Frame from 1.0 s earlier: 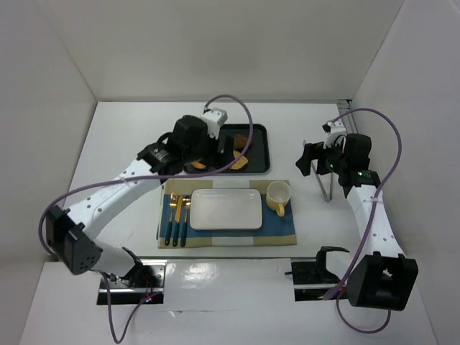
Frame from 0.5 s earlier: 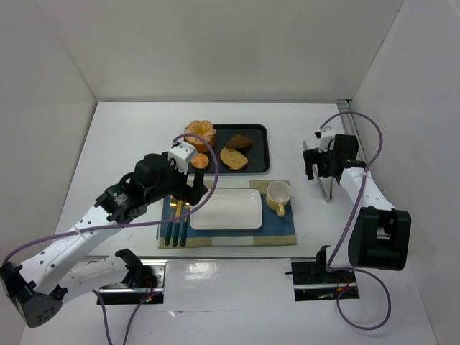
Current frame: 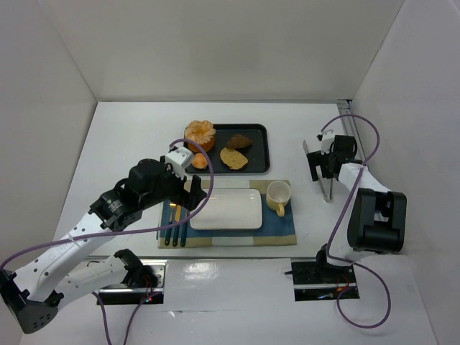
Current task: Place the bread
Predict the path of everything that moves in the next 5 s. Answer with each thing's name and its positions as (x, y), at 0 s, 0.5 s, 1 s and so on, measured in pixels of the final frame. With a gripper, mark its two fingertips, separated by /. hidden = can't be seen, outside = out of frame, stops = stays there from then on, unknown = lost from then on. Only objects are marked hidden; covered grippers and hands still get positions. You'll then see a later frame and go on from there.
metal tongs: (323, 171) (323, 171) (323, 171) (326, 171) (328, 164) (325, 143) (300, 140) (273, 149) (258, 164) (254, 165) (252, 165)
right gripper: (315, 180)/(336, 178) (314, 184)/(336, 180) (315, 179)/(336, 176) (321, 177)/(335, 175) (326, 171)/(334, 170) (323, 152)/(332, 150) (299, 148)/(308, 142) (273, 158)/(277, 148) (259, 169)/(262, 162) (254, 170)/(257, 164) (251, 170)/(255, 163)

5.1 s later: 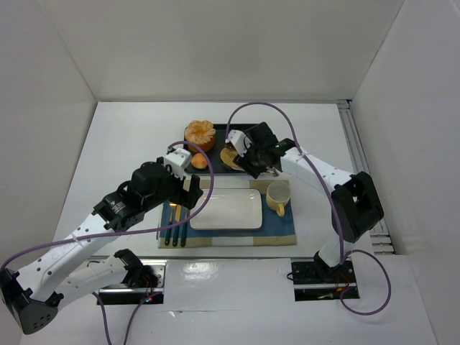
yellow bread slice: (233, 158) (230, 158) (228, 155) (224, 156) (225, 179) (225, 202) (228, 210) stops
metal tongs: (252, 165) (250, 167) (249, 166) (250, 169) (256, 189) (260, 205) (261, 209) (269, 196) (286, 165) (310, 163) (320, 168)
brown croissant: (239, 142) (240, 142) (240, 142) hidden (231, 153) stops
right gripper: (251, 170)/(254, 163) (246, 170)/(251, 164) (246, 169)/(251, 163) (250, 172)/(254, 166) (264, 194)/(265, 187) (264, 208)/(264, 201) (264, 213)/(263, 204) (272, 202)/(273, 192) (287, 174)/(293, 166) (307, 171)/(319, 167) (315, 175)/(332, 172)

